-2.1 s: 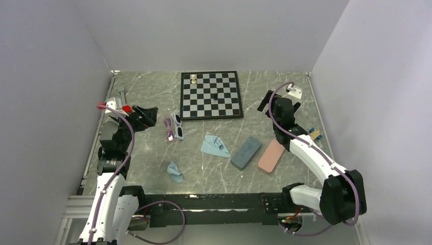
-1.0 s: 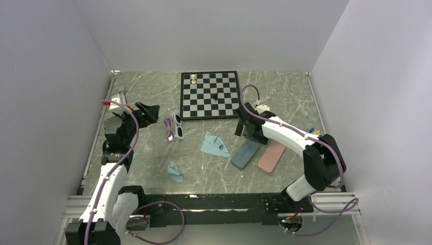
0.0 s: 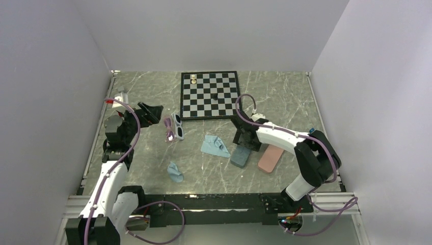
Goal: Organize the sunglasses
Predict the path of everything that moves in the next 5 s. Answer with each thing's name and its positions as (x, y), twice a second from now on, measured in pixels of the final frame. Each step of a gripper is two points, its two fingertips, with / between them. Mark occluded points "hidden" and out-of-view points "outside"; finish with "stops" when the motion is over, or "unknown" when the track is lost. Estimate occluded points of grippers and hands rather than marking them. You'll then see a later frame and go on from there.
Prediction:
blue-grey glasses case with green lining: (243, 152) (222, 126) (214, 120) (212, 120) (209, 120) (209, 127) (209, 135) (210, 141) (211, 136) (207, 135) (204, 131)
robot's left gripper: (147, 109)/(162, 106) (185, 113)/(191, 121) (209, 120)/(208, 134) (213, 119)/(211, 133) (217, 120)/(212, 129) (215, 127)/(209, 138) (211, 138)/(202, 151) (212, 124)/(203, 140) (205, 107)/(210, 121) (209, 116)/(210, 117) (202, 112)/(203, 114)
robot's right gripper: (239, 143)/(252, 148) (216, 117)/(227, 115) (207, 119)/(211, 109) (206, 119)/(209, 110) (205, 120)/(207, 109) (210, 133)/(208, 118) (220, 151)/(211, 135) (220, 144)/(211, 135) (219, 133)/(212, 128) (222, 127)/(215, 122) (260, 71)/(258, 60)

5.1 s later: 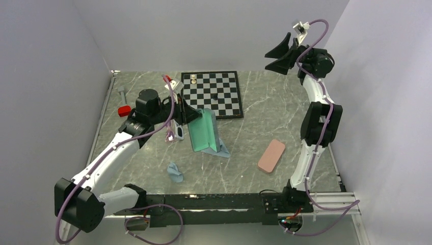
blue-grey glasses case with green lining: (204, 130) (203, 126) (201, 118) (201, 113) (214, 119) (227, 125) (240, 131) (250, 131) stops
robot's left gripper: (200, 113)/(201, 114) (198, 109)/(200, 110) (190, 107)/(192, 107) (184, 103)/(186, 102) (189, 104)/(192, 103) (191, 108)/(205, 104) (184, 105)/(198, 104) (176, 107)/(191, 105) (174, 108)/(190, 106) (171, 107)/(187, 105) (172, 111)/(188, 108)
robot's right gripper: (265, 67)/(265, 56) (255, 78)/(260, 57) (256, 53)/(272, 50) (220, 88)/(235, 85) (202, 112)/(213, 105) (214, 115)/(217, 113) (244, 124)/(246, 122) (251, 126)/(253, 124) (247, 119)/(261, 108) (257, 85)/(280, 80) (261, 91)/(282, 95)

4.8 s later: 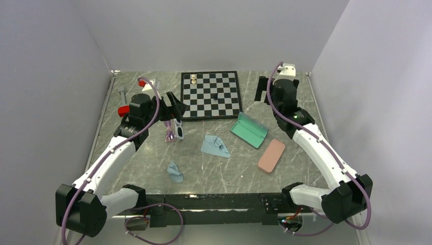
robot's left gripper: (171, 108)/(187, 106) (185, 128)/(200, 125) (195, 146)/(209, 145) (200, 150)/(207, 150) (203, 149)/(206, 149) (205, 151)/(205, 151) (206, 152)/(206, 152) (206, 152)/(206, 152) (206, 146)/(206, 146) (211, 136)/(211, 136) (208, 131)/(208, 131)
robot's right gripper: (260, 88)/(282, 91) (245, 103)/(264, 104) (221, 134)/(239, 131) (224, 151)/(238, 150) (225, 156)/(235, 156) (225, 157)/(232, 158) (225, 154)/(229, 155) (227, 153)/(227, 153) (223, 155)/(223, 155) (226, 144)/(226, 145) (231, 134)/(231, 134)

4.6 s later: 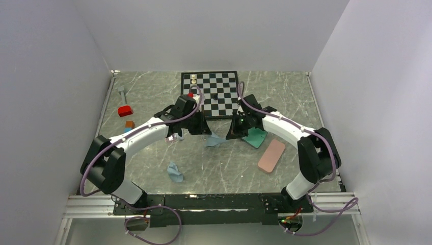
light blue cleaning cloth: (215, 141) (218, 145) (221, 149) (219, 140) (218, 135) stops
robot's left gripper: (211, 133)/(211, 133) (208, 136)/(208, 136) (210, 146)/(210, 146) (209, 131)/(209, 131) (209, 125)/(209, 125) (207, 129)/(207, 129) (206, 131)/(206, 131) (205, 134)/(205, 134) (204, 136)/(205, 136) (204, 137)/(205, 136) (201, 139)/(205, 138)
robot's right gripper: (227, 138)/(227, 138) (232, 138)/(232, 138) (234, 147)/(234, 147) (233, 131)/(233, 131) (232, 125)/(232, 125) (228, 134)/(228, 134) (227, 135)/(227, 135) (226, 138)/(226, 138) (226, 140)/(226, 140) stops

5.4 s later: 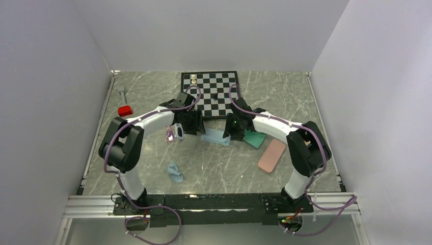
light blue cleaning cloth: (215, 136) (215, 136) (216, 137) (216, 137) (224, 135) (239, 133) (243, 135) stops
robot's left gripper: (197, 134)/(205, 133) (199, 133)/(205, 132) (205, 133)/(208, 132) (207, 133)/(207, 133) (216, 132)/(216, 132) (235, 124)/(235, 124) (238, 126)/(238, 126) (239, 127)/(239, 127) (238, 128)/(239, 128) (235, 126)/(239, 127) (237, 123)/(243, 126)
robot's right gripper: (224, 137)/(231, 138) (225, 138)/(232, 140) (224, 137)/(229, 138) (225, 137)/(225, 137) (232, 134)/(232, 134) (249, 137)/(249, 137) (252, 139)/(252, 139) (255, 140)/(255, 140) (256, 141)/(256, 141) (255, 141)/(258, 143) (257, 138)/(263, 141)

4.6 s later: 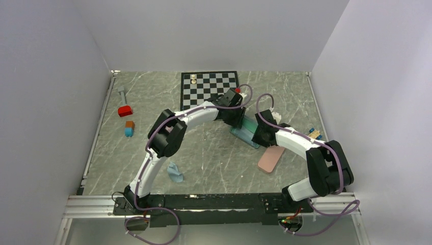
robot's left gripper: (235, 126)/(240, 128) (237, 121)/(244, 123) (244, 127)/(245, 127) (239, 132)/(239, 132) (236, 131)/(236, 131) (235, 130)/(239, 131) (194, 109)/(211, 110) (169, 122)/(183, 117) (177, 122)/(184, 119) (180, 123)/(182, 123) (182, 125)/(183, 124)
robot's right gripper: (255, 140)/(259, 142) (258, 137)/(263, 140) (253, 138)/(255, 138) (254, 143)/(255, 143) (256, 142)/(258, 143) (254, 135)/(259, 136) (241, 118)/(257, 115) (246, 114)/(264, 116) (250, 114)/(268, 117) stops

